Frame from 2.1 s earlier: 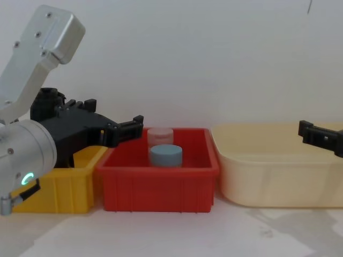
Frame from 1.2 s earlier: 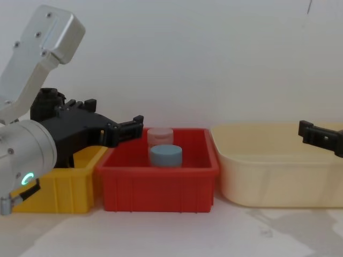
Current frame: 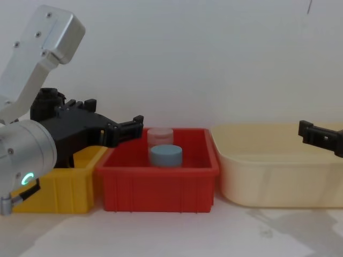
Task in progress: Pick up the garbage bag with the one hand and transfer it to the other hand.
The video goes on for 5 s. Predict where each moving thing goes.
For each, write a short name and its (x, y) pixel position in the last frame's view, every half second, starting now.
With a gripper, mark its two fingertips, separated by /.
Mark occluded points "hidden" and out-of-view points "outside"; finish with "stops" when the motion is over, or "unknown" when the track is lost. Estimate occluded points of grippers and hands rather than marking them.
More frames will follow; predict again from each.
black garbage bag roll: (50, 148) (50, 148) (50, 148) (50, 148) (50, 148) (50, 148) (50, 148) (50, 148) (50, 148) (57, 148) (61, 127)
robot's left gripper: (100, 103)/(144, 121) (99, 103)/(144, 120) (77, 105)/(123, 123) (34, 120)/(83, 136) outside/(47, 140) outside/(38, 133) (6, 113)/(50, 124) (28, 117)/(67, 129) (52, 120)/(85, 132) (67, 123)/(84, 130) (70, 123)/(84, 129)

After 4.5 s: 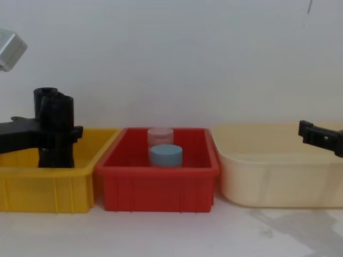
black garbage bag roll: (57, 148) (61, 127) (65, 107) (73, 80) (101, 57) (142, 49) (175, 50) (192, 55) (198, 58) (203, 61) (208, 67)
robot's left gripper: (67, 123)/(84, 130) (70, 123)/(84, 129) (76, 98)/(88, 103) (84, 52)/(97, 56) (113, 29)/(124, 31) (157, 24)/(168, 24) (196, 20)/(206, 21) (212, 29)/(223, 30) (218, 30)/(228, 30) (222, 30)/(231, 31) (230, 35)/(240, 35)
robot's right gripper: (300, 125)/outside (299, 122)/outside (287, 94)/(333, 84) (273, 67)/(314, 57) (263, 85)/(300, 76) (252, 103)/(287, 98) (243, 97)/(276, 95) (235, 78)/(268, 78) (222, 81)/(256, 77) (215, 92)/(249, 87) (203, 97)/(238, 91)

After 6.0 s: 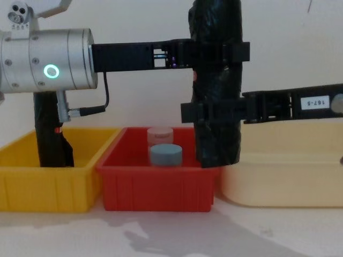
black garbage bag roll: (217, 80) (217, 81) (215, 81) (215, 80) (217, 79) (228, 72) (239, 71) (246, 72) (253, 67) (258, 93) (266, 155)
robot's left gripper: (243, 51)/(251, 50) (245, 51)/(253, 51) (245, 51)/(253, 51) (245, 52)/(253, 51) (245, 52)/(256, 51) (235, 52)/(256, 53) (202, 41)/(225, 42) (163, 24)/(185, 19) (133, 29)/(157, 24) (105, 44)/(134, 43) (81, 57)/(114, 58)
robot's right gripper: (179, 110)/(216, 107) (177, 115)/(212, 112) (181, 116)/(206, 114) (182, 116)/(204, 115) (183, 115)/(203, 114) (195, 105)/(215, 105) (208, 103)/(228, 102) (219, 103)/(238, 101) (228, 93)/(248, 92) (242, 85)/(263, 87) (243, 82)/(280, 87)

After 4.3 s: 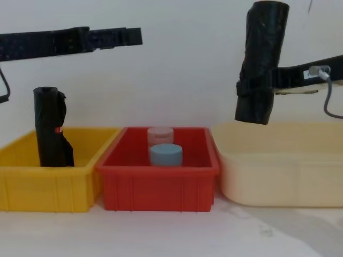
black garbage bag roll: (260, 63) (255, 138) (277, 173) stops
robot's left gripper: (116, 39)/(143, 36) (89, 53)/(121, 54) (75, 60)/(109, 62) (70, 62)/(105, 65) stops
robot's right gripper: (237, 87)/(256, 88) (245, 83)/(276, 88) (240, 75)/(278, 78) (222, 63)/(260, 58) (180, 83)/(217, 73) (158, 105)/(196, 95) (152, 117)/(190, 106) (147, 129)/(184, 117) (153, 144)/(187, 129) (156, 160)/(190, 144) (148, 158)/(182, 144)

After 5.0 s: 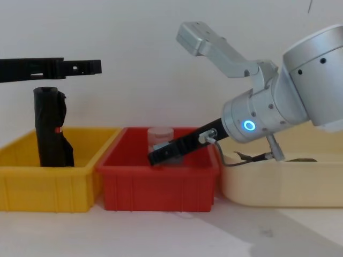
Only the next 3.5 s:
toothpick jar with blue lid: (168, 171) (170, 157) (171, 143) (204, 102) (236, 79) hidden hidden hidden
robot's left gripper: (68, 63)/(103, 65) (68, 63)/(103, 65) (68, 63)/(103, 65) (68, 63)/(103, 65) (68, 63)/(103, 65) (68, 63)/(103, 65) (82, 70)/(116, 74) (109, 84)/(139, 88)
robot's right gripper: (148, 158)/(182, 144) (147, 155)/(170, 148) (152, 134)/(175, 130) (187, 59)/(211, 60) (230, 54)/(256, 54) (250, 75)/(286, 67) (244, 74)/(284, 58) (231, 71)/(274, 51)

